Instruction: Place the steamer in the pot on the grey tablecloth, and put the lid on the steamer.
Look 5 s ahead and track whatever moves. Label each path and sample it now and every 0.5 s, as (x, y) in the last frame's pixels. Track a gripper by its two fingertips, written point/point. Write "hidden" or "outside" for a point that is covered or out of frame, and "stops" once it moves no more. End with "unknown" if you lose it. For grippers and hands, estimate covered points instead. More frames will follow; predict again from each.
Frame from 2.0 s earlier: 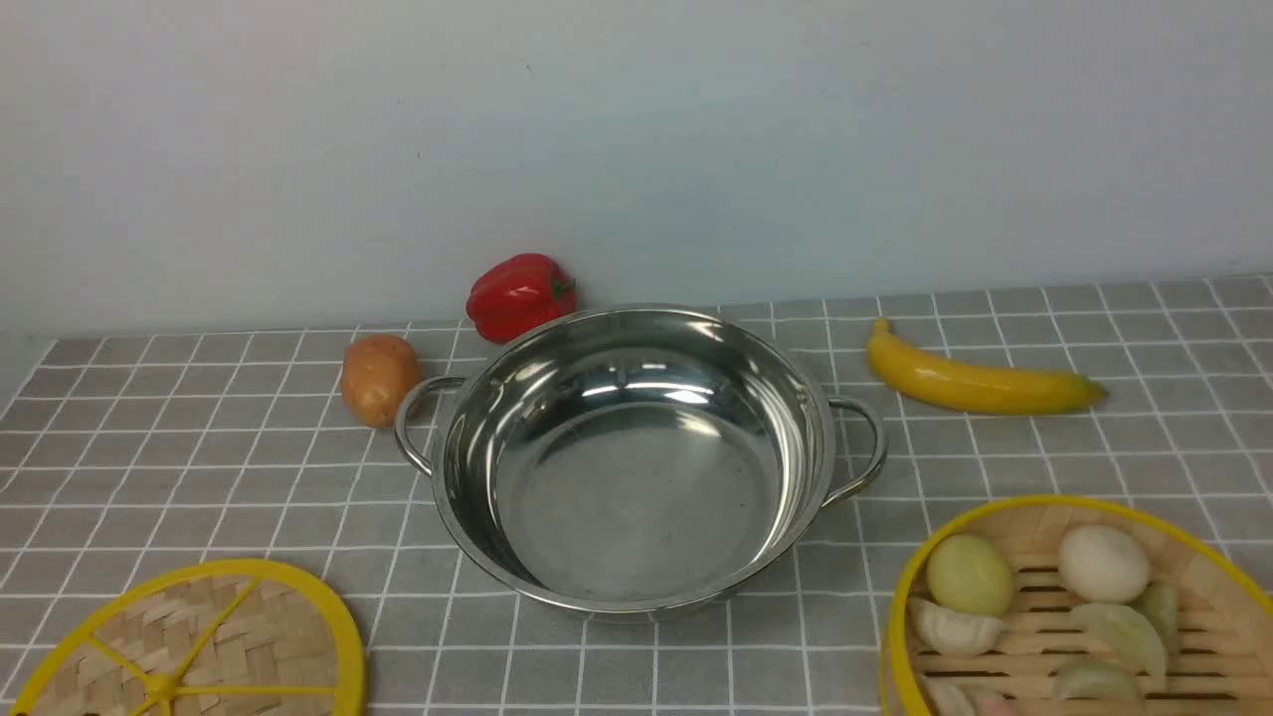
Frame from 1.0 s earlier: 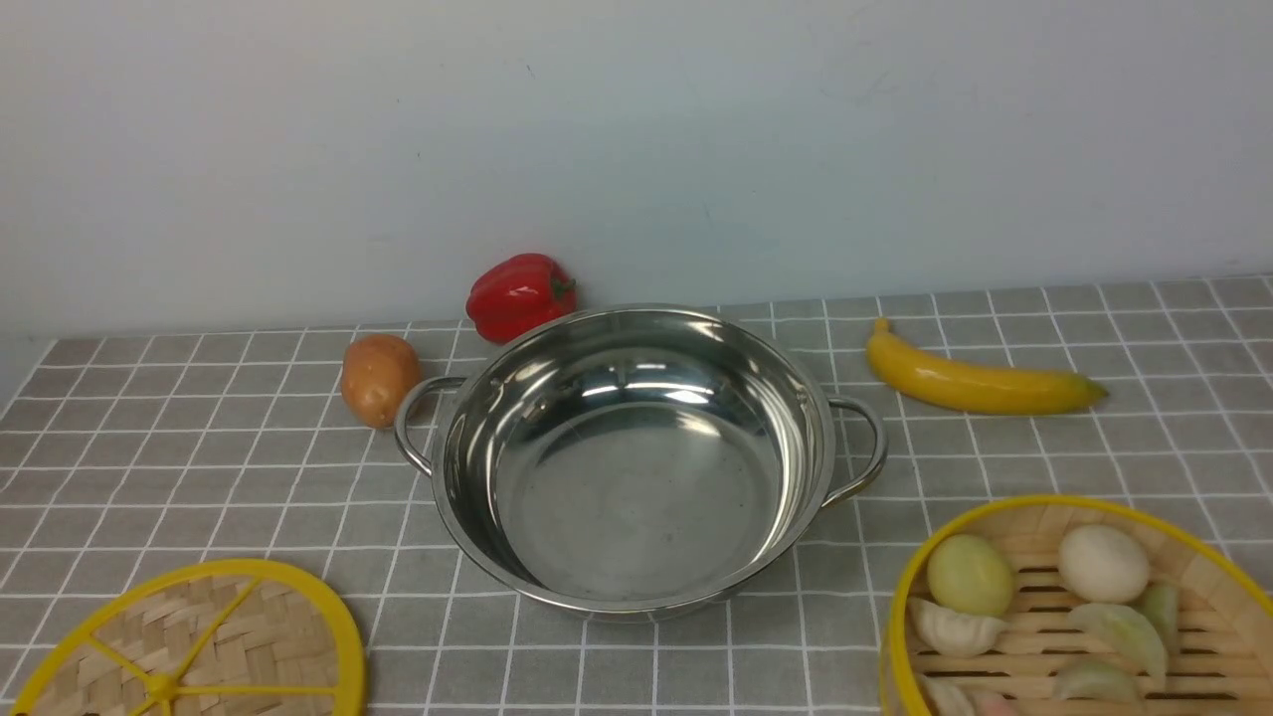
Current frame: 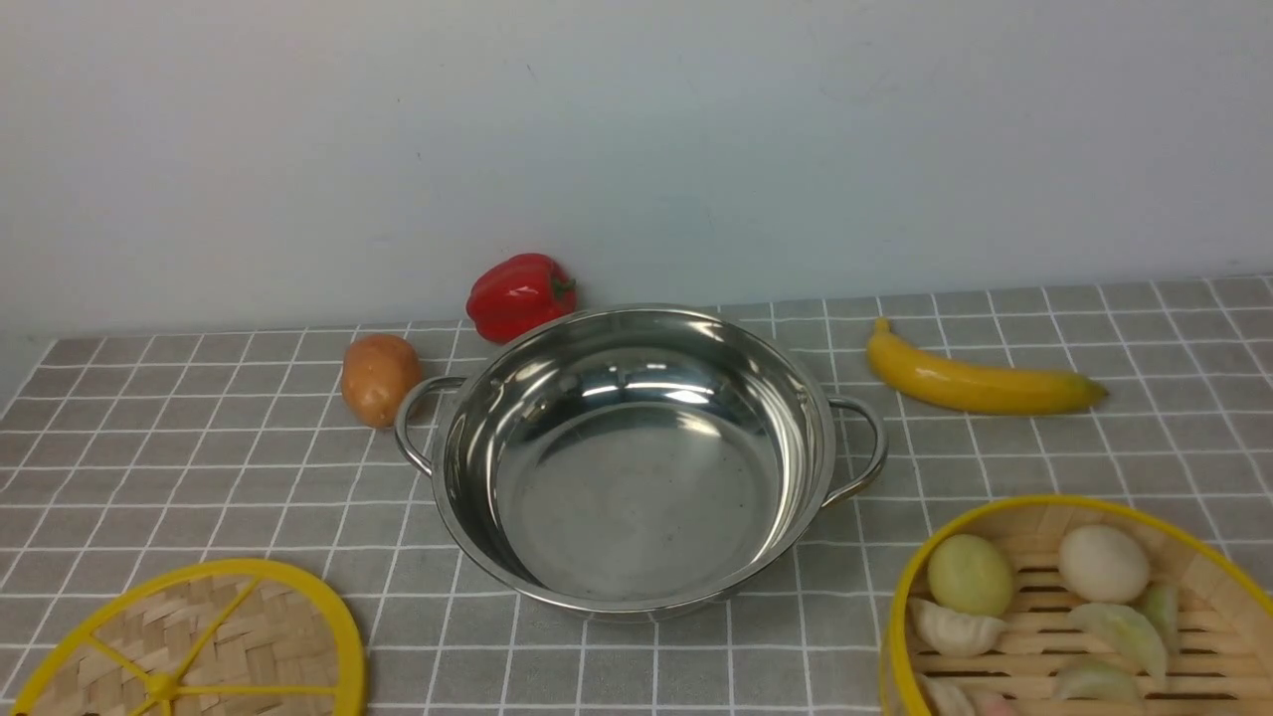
robot's right gripper: outside (1237, 532)/outside (1154, 698)/(1174, 650) outside outside outside outside outside outside outside outside

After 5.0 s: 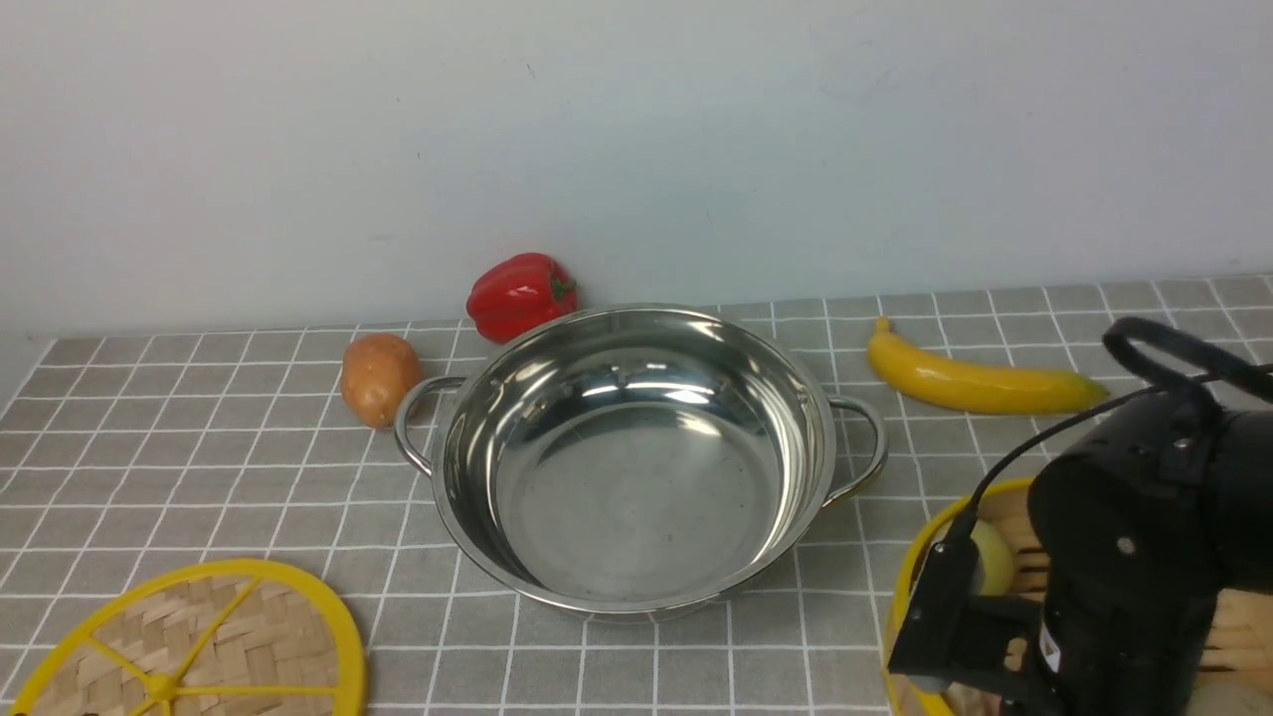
yellow-rimmed bamboo steamer with dumplings: (1088, 621) (1088, 617) (1080, 585) (1042, 444) (943, 386) (805, 383) (686, 384) (641, 389) (616, 395) (629, 422) (639, 435)
robot's right gripper: outside outside outside (1022, 632)/(1027, 619) (909, 432)/(913, 419) (759, 478)/(760, 465) (723, 524)/(720, 512) (699, 508)/(695, 496) (686, 515)/(682, 503) (695, 535)/(690, 524) (733, 552)/(728, 541)

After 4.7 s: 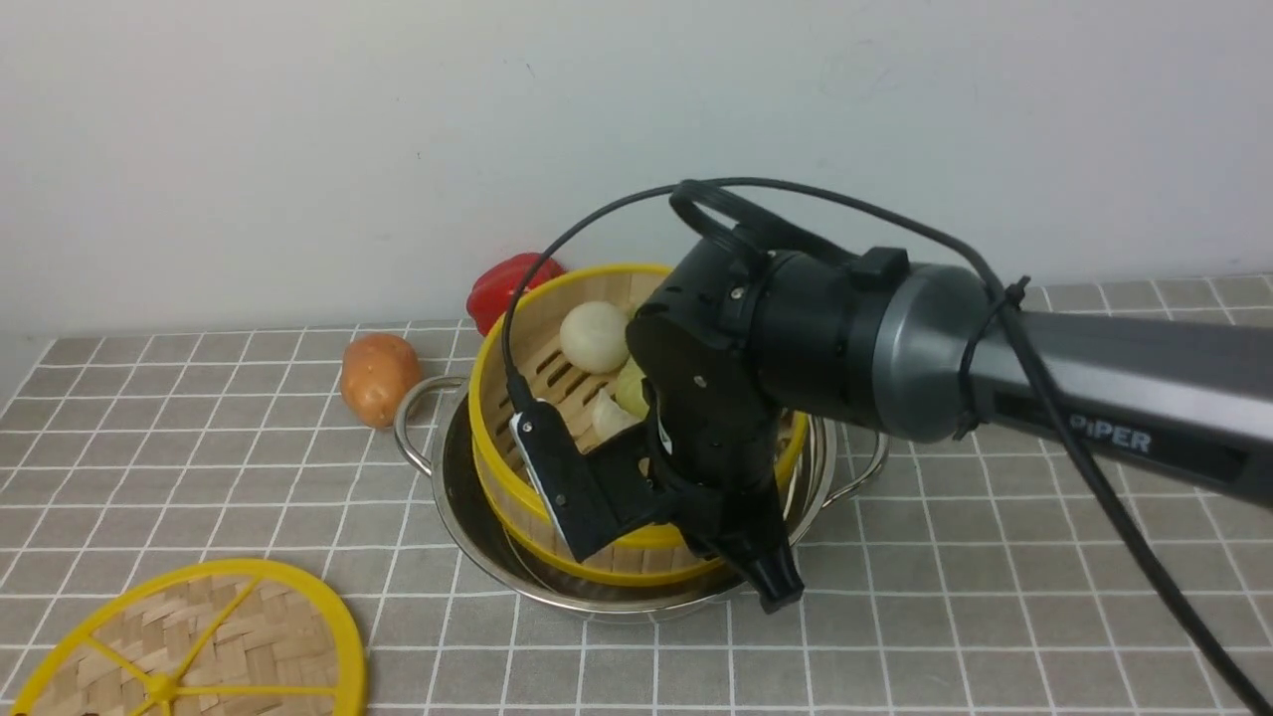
yellow-rimmed bamboo steamer with dumplings: (639, 424) (640, 445) (641, 453) (642, 459) stops
robot's right gripper: (711, 538)/(706, 527) (728, 555)/(723, 544) (715, 564)/(709, 553) (720, 568)/(715, 558) (730, 556)/(714, 521) (737, 546)/(719, 503) (731, 506)/(722, 460) (789, 171)/(789, 171) outside outside outside

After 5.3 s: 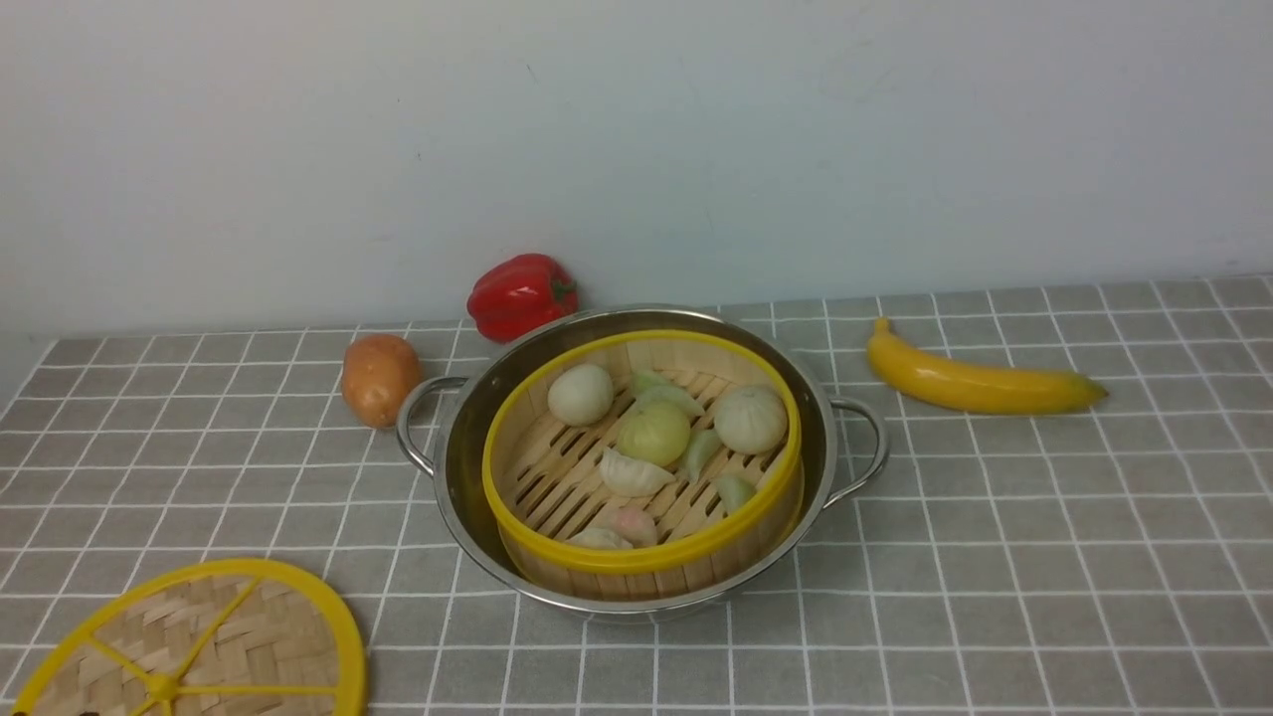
robot's left gripper: outside outside outside outside outside outside outside outside (1, 692)/(54, 703) (132, 640)/(180, 639) (105, 652)/(153, 639)

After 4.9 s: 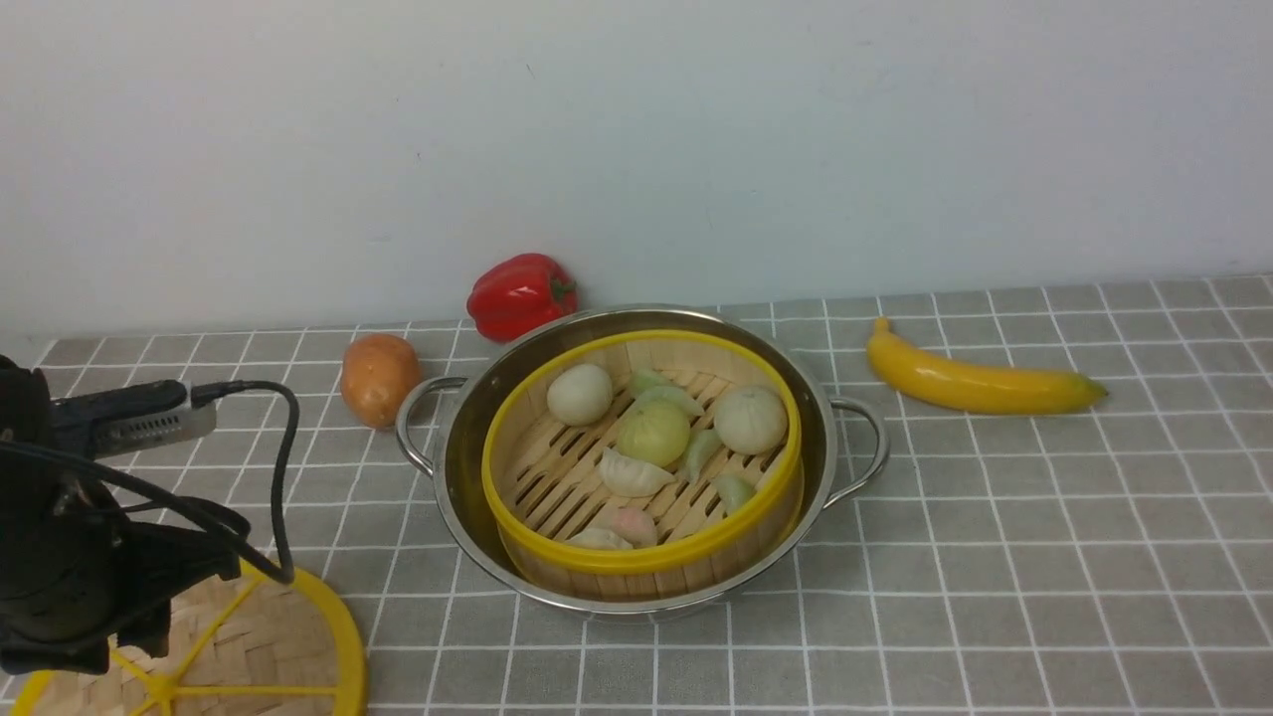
yellow-rimmed woven bamboo lid: (181, 676) (181, 678) (182, 685) (222, 623) (287, 516) (352, 408) (484, 410) (616, 413) (638, 420) (636, 427) (642, 434)
robot's left gripper: (106, 644)/(155, 632) (135, 680)/(180, 669) (151, 696)/(174, 692) (159, 714)/(182, 711) (111, 586)/(135, 587) (291, 359)/(309, 364) (557, 330)/(567, 343) (621, 365)/(629, 380) (624, 356)/(631, 371) (631, 366)/(638, 381) (638, 383)/(645, 397)

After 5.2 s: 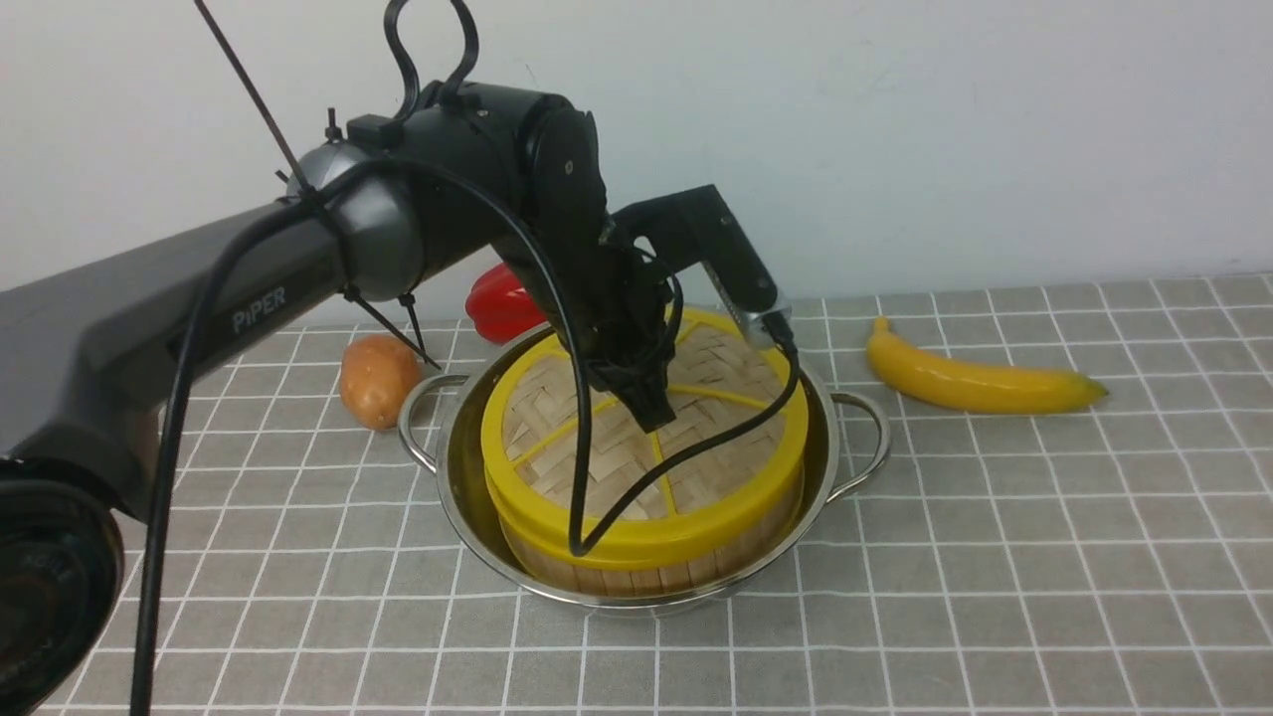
yellow-rimmed bamboo steamer with dumplings: (646, 461) (646, 461) (642, 460) (636, 457) (630, 455) stops
yellow-rimmed woven bamboo lid: (644, 438) (644, 438) (640, 435) (634, 432) (628, 430) (624, 430) stops
stainless steel two-handled pot: (642, 457) (642, 457) (636, 456) (629, 453) (622, 451) (617, 451) stops
robot's left gripper: (645, 372)/(653, 387) (644, 371)/(654, 384) (638, 374)/(652, 383) (616, 364)/(632, 370) (619, 366)/(636, 370) (617, 369)/(634, 372) (603, 365)/(621, 369) (605, 364)/(623, 368) stops

